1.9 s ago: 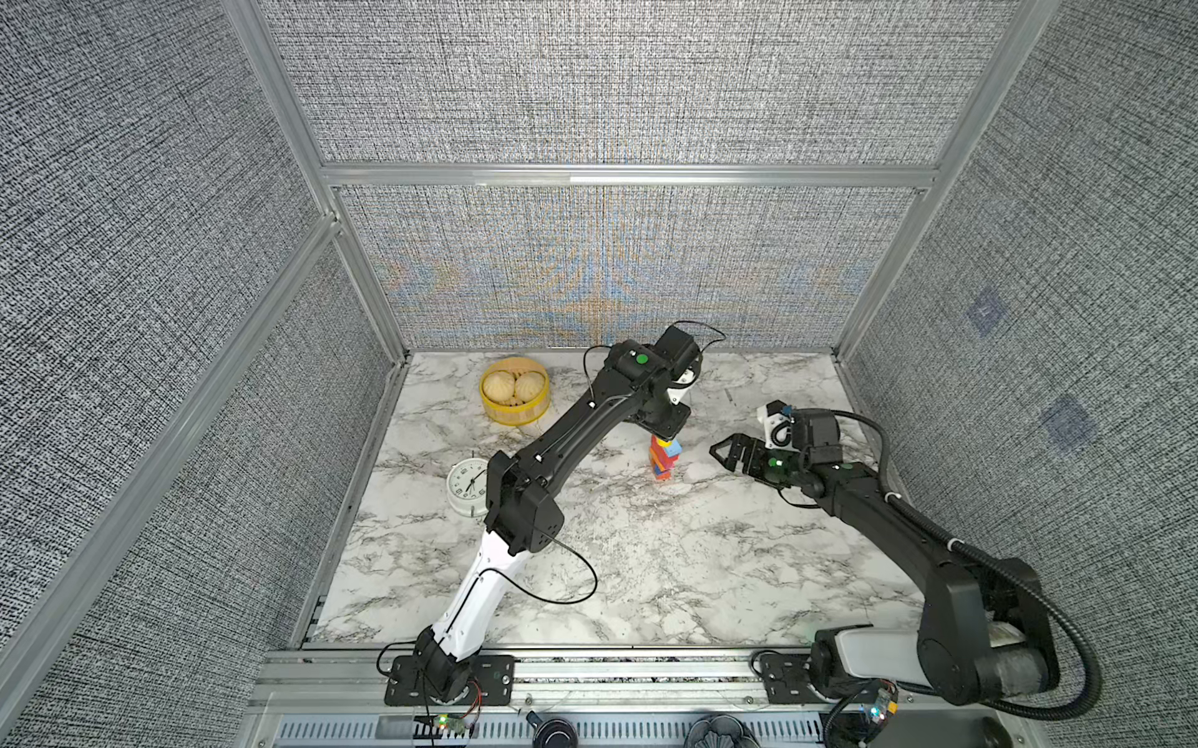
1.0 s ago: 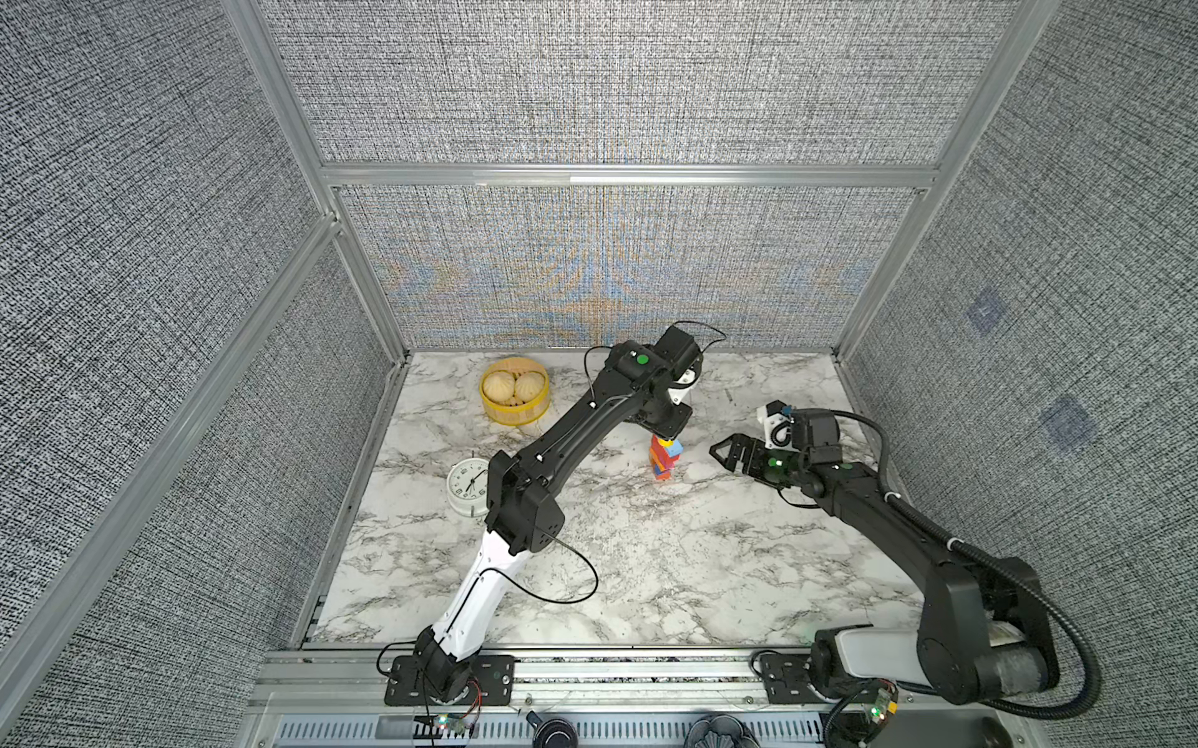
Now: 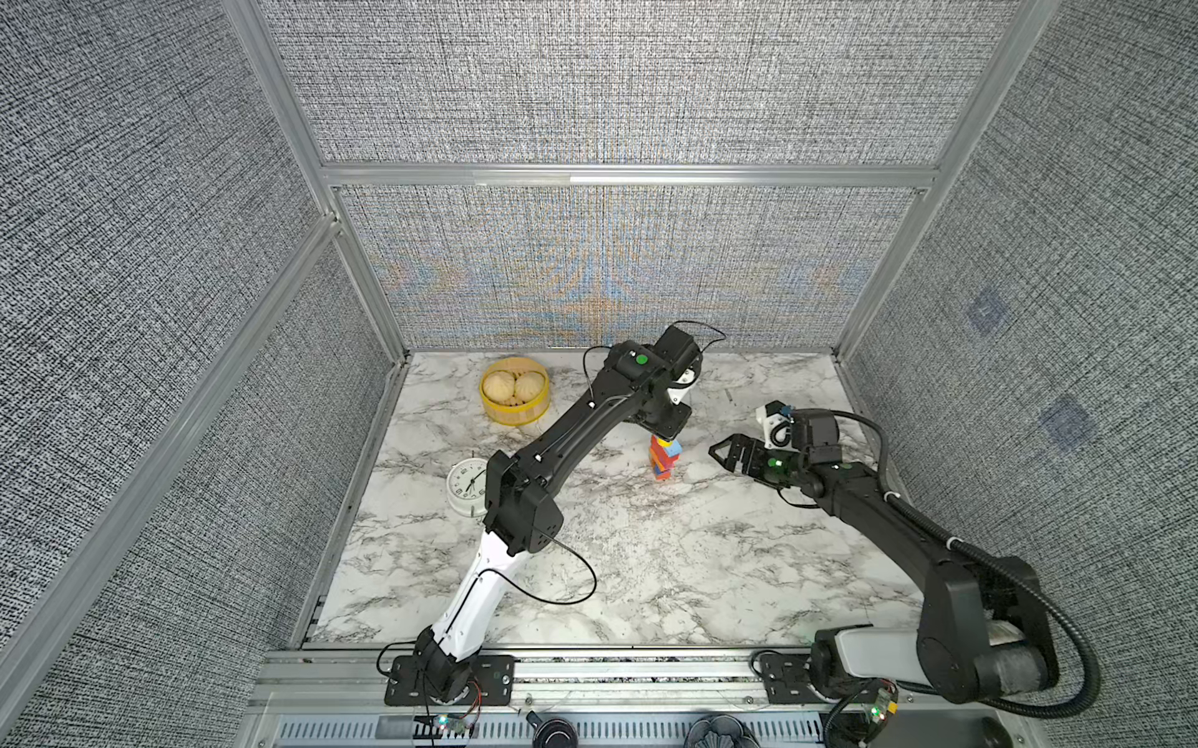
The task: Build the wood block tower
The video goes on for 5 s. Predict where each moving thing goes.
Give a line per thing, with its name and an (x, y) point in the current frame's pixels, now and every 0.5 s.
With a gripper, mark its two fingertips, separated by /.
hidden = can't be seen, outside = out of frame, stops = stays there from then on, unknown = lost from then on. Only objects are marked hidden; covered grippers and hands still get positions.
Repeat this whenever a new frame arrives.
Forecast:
robot's left gripper: (660, 425)/(675, 434) (639, 404)/(676, 425) (583, 388)/(630, 404) (566, 400)/(607, 404) (557, 411)/(595, 410) (555, 413)/(590, 409) (552, 417)/(584, 411) stops
robot's right gripper: (710, 451)/(742, 465) (712, 443)/(746, 455) (697, 405)/(730, 414) (664, 379)/(691, 383) (641, 376)/(667, 379) (633, 378)/(658, 380) (633, 374)/(657, 376) (631, 380)/(655, 380) (633, 380)/(652, 379) (636, 383)/(653, 382) (646, 383)/(661, 384)

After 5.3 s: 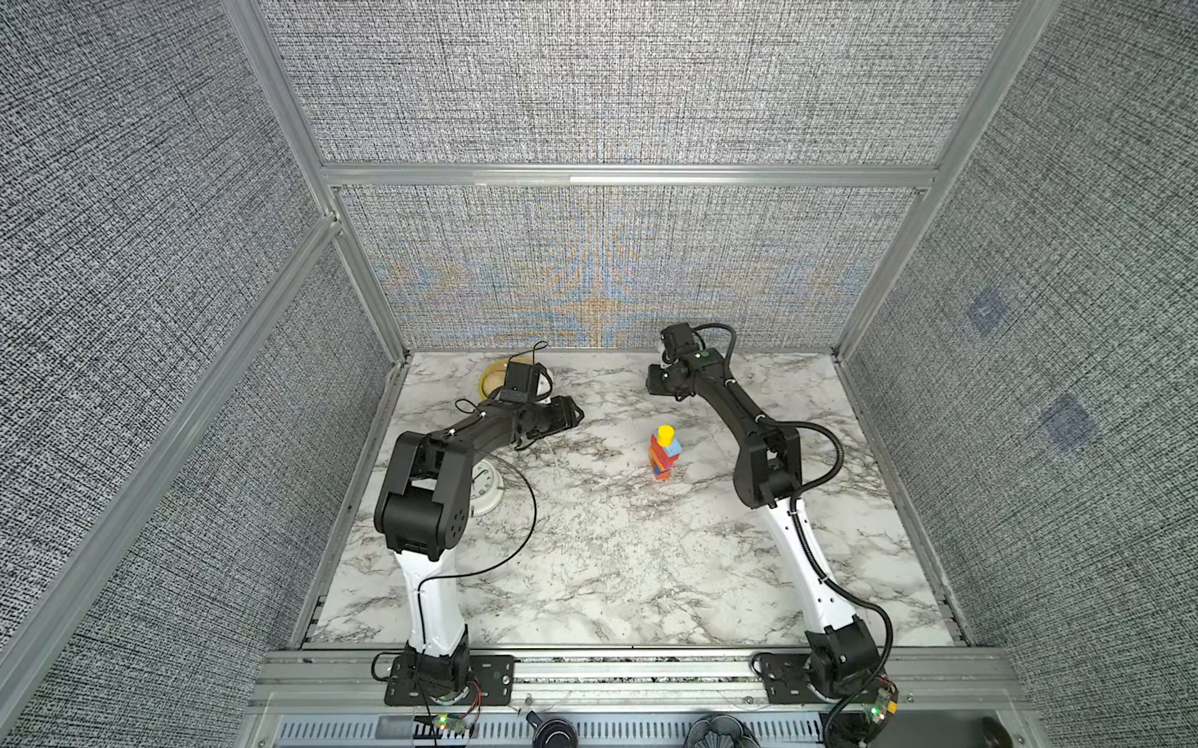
dark brown roof block: hidden hidden hidden (653, 385) hidden hidden hidden hidden hidden (711, 428) (713, 448)
robot's left gripper: (559, 423)/(583, 415) (559, 422)/(582, 414) (561, 419)/(583, 411) (562, 421)/(583, 411) (565, 427)/(584, 417) (567, 427)/(585, 418) (566, 428)/(584, 419) (567, 426)/(584, 417) (565, 428)/(583, 419) (561, 441)/(579, 433) (557, 457)/(577, 450)
robot's right gripper: (650, 385)/(664, 386) (652, 384)/(668, 385) (645, 374)/(666, 375) (636, 375)/(656, 380) (639, 375)/(656, 379) (645, 383)/(659, 385) (658, 387)/(671, 389) (676, 391)/(686, 392) (692, 401)/(702, 403) (712, 426)/(717, 427) (715, 442)/(718, 443)

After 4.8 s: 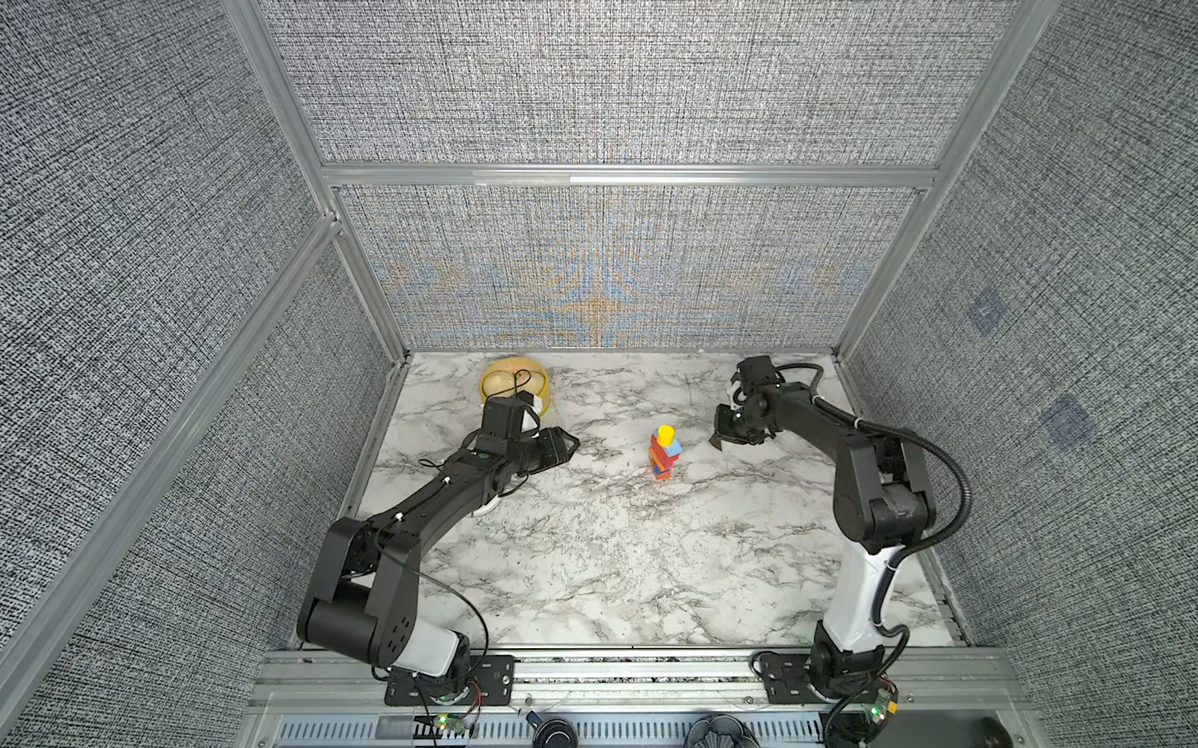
dark brown roof block: (715, 441) (710, 458) (711, 476) (713, 479) (713, 479) (713, 479) (713, 479) (713, 478) (713, 468) (711, 443) (701, 424)
robot's right gripper: (717, 435)/(721, 436) (714, 452)/(716, 453) (714, 460)/(719, 464) (721, 453)/(734, 460) (715, 466)/(732, 467) (705, 472)/(725, 470) (703, 476)/(720, 473) (706, 479)/(720, 476) (709, 472)/(720, 469) (707, 438)/(719, 436) (696, 419)/(708, 415)

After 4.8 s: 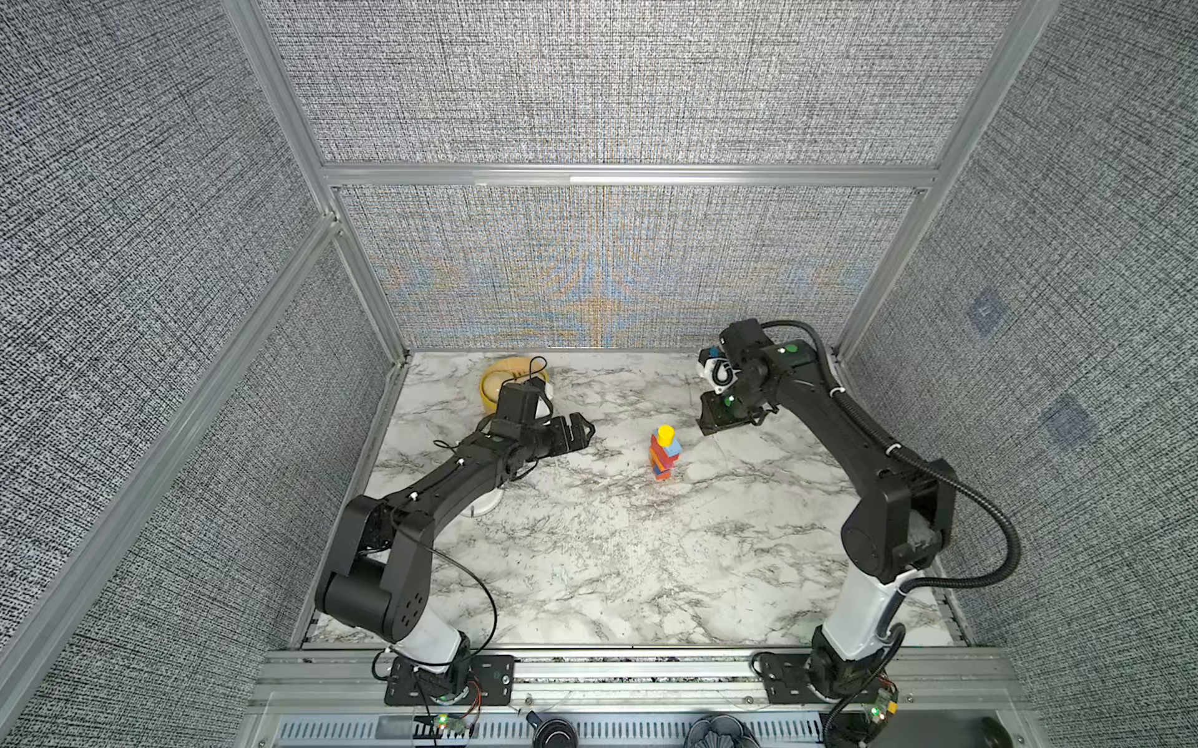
dark brown roof block: (708, 428) (693, 419) (678, 418) (674, 423) (671, 427) stops
robot's left gripper: (556, 440)/(593, 430) (554, 439)/(592, 429) (553, 442)/(591, 433) (553, 442)/(591, 432) (553, 442)/(590, 433) (553, 442)/(590, 433) (553, 442)/(591, 433) (553, 442)/(590, 433) (544, 428)/(584, 418) (502, 418)/(549, 409) (445, 455)/(498, 442)
robot's right gripper: (703, 426)/(715, 423) (688, 417)/(700, 413) (673, 418)/(684, 414) (667, 427)/(678, 422) (665, 431)/(675, 426) (664, 431)/(675, 426) (663, 432)/(677, 425) (663, 431)/(681, 422) (683, 419)/(703, 409) (724, 431)/(760, 416) (740, 459)/(792, 443)

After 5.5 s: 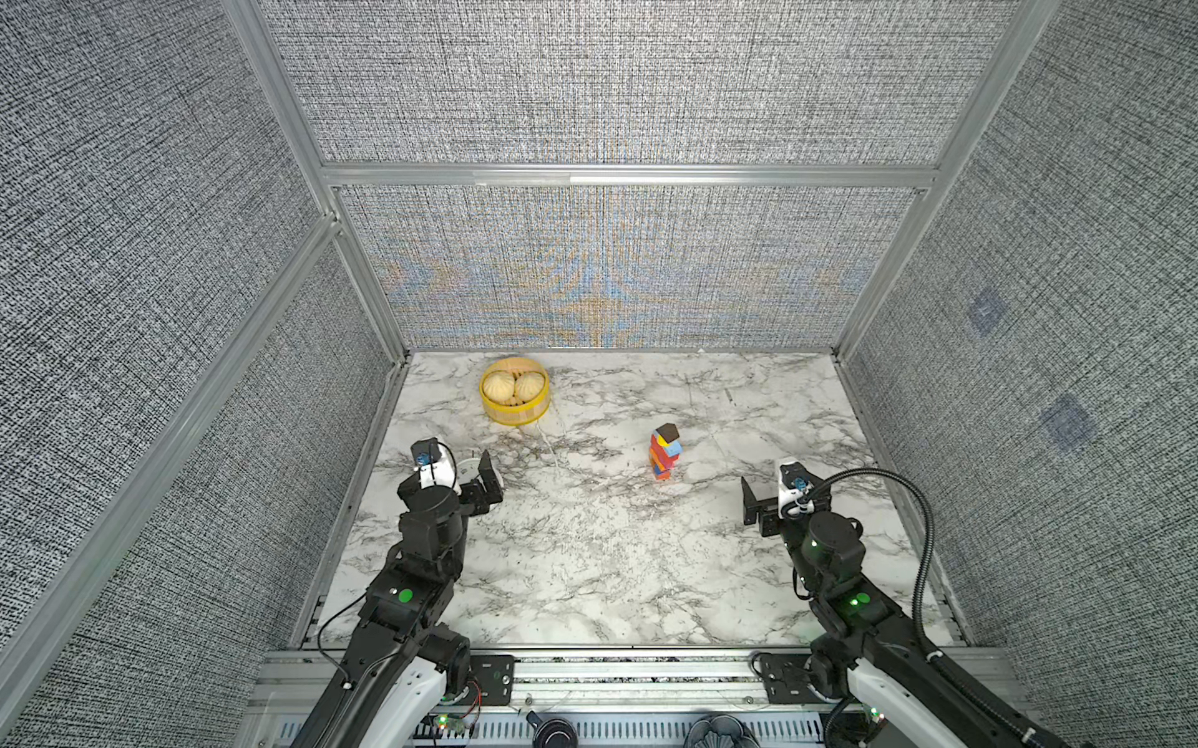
robot's right gripper: (743, 479)/(795, 468) (745, 489)/(795, 481) (750, 476)/(799, 472) (755, 467)/(803, 466) (742, 467)/(789, 460) (755, 438)/(803, 438) (751, 451)/(796, 450) stops

